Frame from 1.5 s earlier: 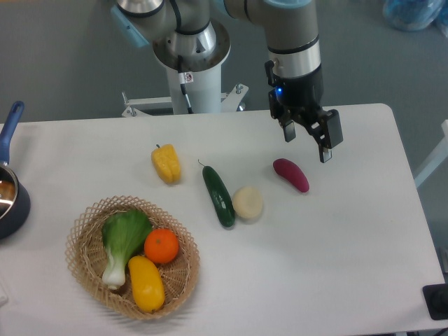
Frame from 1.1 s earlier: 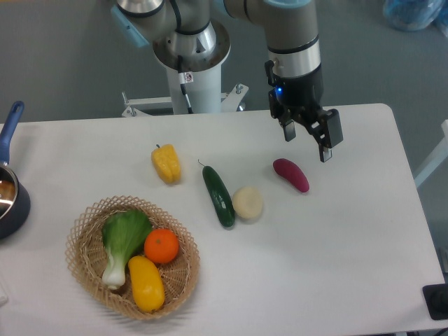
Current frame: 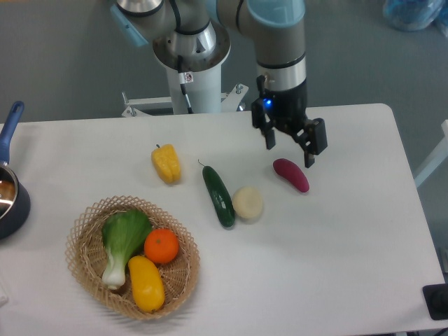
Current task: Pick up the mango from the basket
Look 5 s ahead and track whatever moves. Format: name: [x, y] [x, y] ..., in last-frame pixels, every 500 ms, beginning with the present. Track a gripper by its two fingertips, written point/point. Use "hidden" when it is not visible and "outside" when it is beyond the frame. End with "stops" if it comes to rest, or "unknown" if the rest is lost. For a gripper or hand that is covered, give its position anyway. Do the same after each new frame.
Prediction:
yellow mango: [146, 284] [146, 284] [146, 284] [146, 284] [146, 284] [146, 284] [146, 284] [146, 284] [144, 284] [151, 280] [197, 269]
gripper: [311, 163]/[276, 146] [275, 188]/[231, 183] [227, 232]/[180, 235] [187, 259]/[142, 258] [173, 280]/[130, 278] [170, 283]/[128, 282] [169, 285]/[128, 285] [166, 287]/[130, 286] [157, 290]/[137, 289] [152, 284]/[130, 281] [220, 271]/[198, 264]

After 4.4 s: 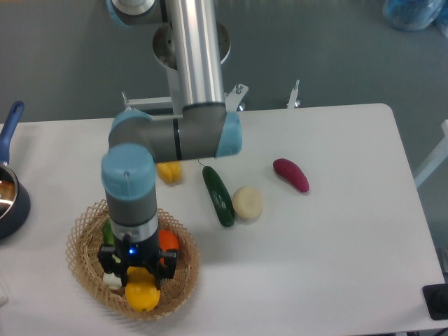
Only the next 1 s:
yellow mango: [140, 283] [190, 272] [220, 261]
gripper: [153, 287]/[132, 286] [203, 276]/[182, 270] [234, 271]/[210, 264]

